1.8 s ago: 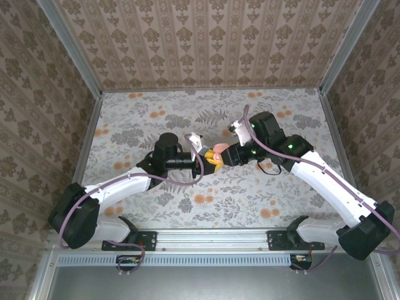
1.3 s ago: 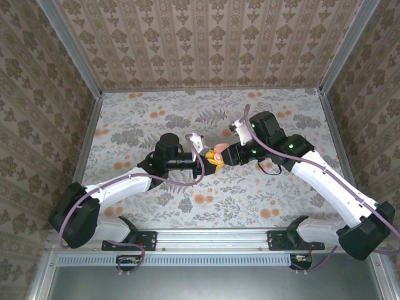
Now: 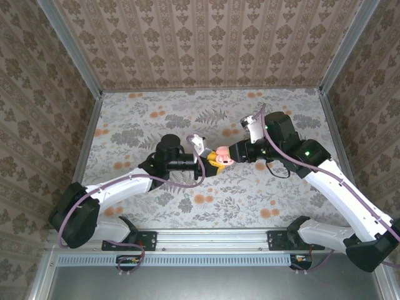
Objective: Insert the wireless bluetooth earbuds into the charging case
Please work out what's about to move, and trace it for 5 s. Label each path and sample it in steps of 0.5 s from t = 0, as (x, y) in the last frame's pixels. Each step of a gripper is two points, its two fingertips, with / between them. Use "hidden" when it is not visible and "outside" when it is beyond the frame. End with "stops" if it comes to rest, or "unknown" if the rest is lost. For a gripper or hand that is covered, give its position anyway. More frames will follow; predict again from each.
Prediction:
pink charging case: (224, 156) (223, 155) (223, 155) (221, 154) (221, 151) (219, 148) (214, 144) (210, 141) (205, 137) stops
robot's left gripper: (223, 160)/(224, 166) (222, 160)/(223, 166) (220, 158)/(222, 163) (221, 155)/(222, 161) (220, 152)/(222, 158) (219, 148)/(222, 157) (204, 142)/(213, 158) (174, 146)/(189, 154) (151, 153)/(167, 151) (142, 165)/(157, 160) (153, 172)/(168, 168)
robot's right gripper: (229, 150)/(236, 147) (223, 145)/(229, 143) (228, 153)/(235, 151) (222, 154)/(234, 156) (219, 147)/(225, 152) (220, 143)/(222, 147) (226, 136)/(228, 140) (214, 131)/(217, 134) (204, 132)/(207, 136) (211, 131)/(221, 136) (226, 139)/(238, 144)

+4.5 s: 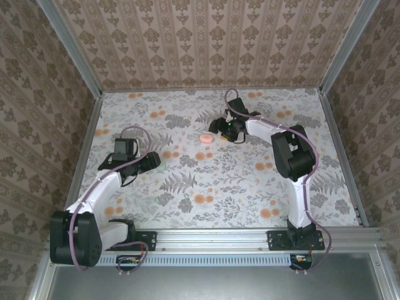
mint green charging case: (161, 166) hidden hidden hidden hidden hidden hidden hidden (217, 157) (221, 157) (218, 151)
robot's left gripper: (142, 165)/(157, 160) (153, 171)/(168, 168) (153, 172)/(164, 170) (167, 164)/(172, 165) (162, 153)/(174, 154) (159, 158)/(173, 158) (165, 158)/(171, 158) (193, 153)/(198, 157) (216, 157)/(219, 162) (219, 159)/(222, 164) (206, 142)/(216, 157)
robot's right gripper: (211, 131)/(221, 137) (226, 139)/(238, 143) (236, 143)/(249, 148) (235, 146)/(247, 152) (237, 150)/(249, 155) (239, 155)/(250, 161) (238, 154)/(249, 160) (227, 152)/(237, 158) (215, 155)/(225, 160) (215, 156)/(221, 160) (217, 155)/(220, 158)

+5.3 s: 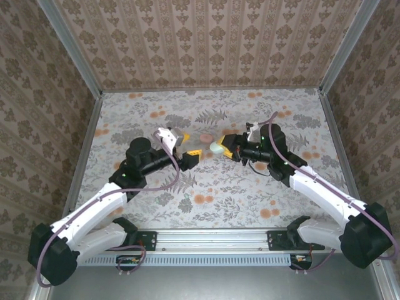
mint green charging case: (217, 148) (220, 142) (221, 140) (221, 140) (221, 140) (219, 140) (217, 141) (217, 144) stops
robot's left gripper: (190, 137)/(201, 151) (213, 138)/(220, 151) (217, 136)/(223, 147) (220, 138)/(224, 146) (220, 140)/(223, 145) (214, 138)/(216, 143) (213, 139)/(215, 144) (213, 145)/(215, 150) (213, 144)/(214, 149) (214, 147)/(215, 152) (213, 148)/(214, 152)
robot's right gripper: (218, 143)/(219, 147) (222, 136)/(222, 140) (223, 136)/(223, 140) (223, 136)/(223, 140) (224, 134)/(225, 144) (236, 145)/(243, 149) (237, 162)/(246, 160) (232, 164)/(240, 160) (220, 154)/(228, 150) (217, 154)/(223, 149) (218, 151)/(222, 148)

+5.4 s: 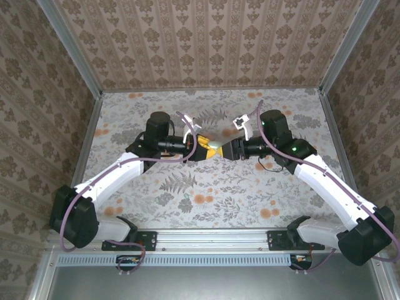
mint green charging case: (216, 147) (216, 148) (213, 148) (207, 147) (186, 146) (165, 145) (157, 144) (154, 142) (153, 141) (153, 140) (156, 141)
robot's left gripper: (214, 147)/(214, 152) (214, 150)/(215, 155) (211, 153)/(212, 158) (205, 150)/(207, 155) (184, 146)/(187, 150) (158, 151)/(162, 153) (151, 148)/(155, 150) (149, 147)/(154, 149) stops
robot's right gripper: (219, 150)/(224, 147) (220, 144)/(227, 143) (222, 142)/(230, 141) (226, 140)/(233, 140) (216, 159)/(224, 161) (181, 185)/(188, 185) (159, 198)/(165, 197) (156, 200)/(164, 198) (153, 200)/(161, 199) (156, 201)/(161, 200) (172, 194)/(176, 194)

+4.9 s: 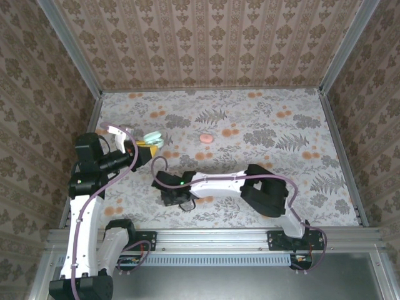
mint green charging case: (154, 140) (165, 143) (201, 152) (220, 158) (220, 158) (220, 157) (218, 159) (217, 160) (216, 160) hidden (212, 157)
robot's left gripper: (151, 145)/(154, 147) (157, 145)/(160, 147) (198, 155)/(201, 159) (216, 159)/(218, 164) (217, 156)/(219, 161) (217, 157)/(219, 163) (217, 159)/(219, 165) (217, 160)/(220, 166) (217, 160)/(219, 166) stops
robot's right gripper: (168, 198)/(172, 198) (188, 173)/(192, 173) (222, 163)/(225, 163) (220, 168)/(224, 168) (220, 163)/(223, 163) (221, 160)/(224, 161) (219, 160)/(223, 160) (219, 160)/(223, 160) (218, 159)/(223, 159) (214, 161)/(221, 161) (217, 157)/(225, 157)

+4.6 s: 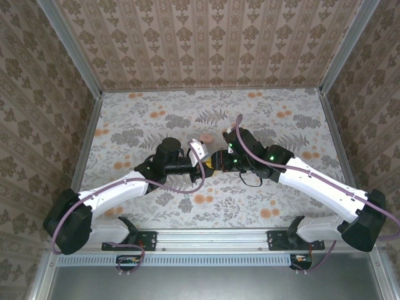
mint green charging case: hidden (212, 157) (194, 152) (179, 155) (163, 159) (151, 162) (150, 163) stops
mint green earbud: hidden hidden (194, 154) (182, 157) (168, 160) (155, 163) (154, 165) (154, 166) (154, 166) hidden hidden
robot's left gripper: (216, 161)/(218, 167) (212, 158)/(215, 164) (195, 154)/(198, 158) (161, 158)/(166, 161) (153, 165)/(158, 167) (148, 166)/(154, 168) (145, 169)/(151, 170) stops
robot's right gripper: (213, 161)/(221, 161) (218, 156)/(226, 156) (223, 161)/(231, 161) (200, 194)/(208, 194) (182, 205)/(188, 204) (181, 198)/(186, 196) (184, 196)/(189, 193) (182, 196)/(186, 192) (186, 198)/(191, 193) stops

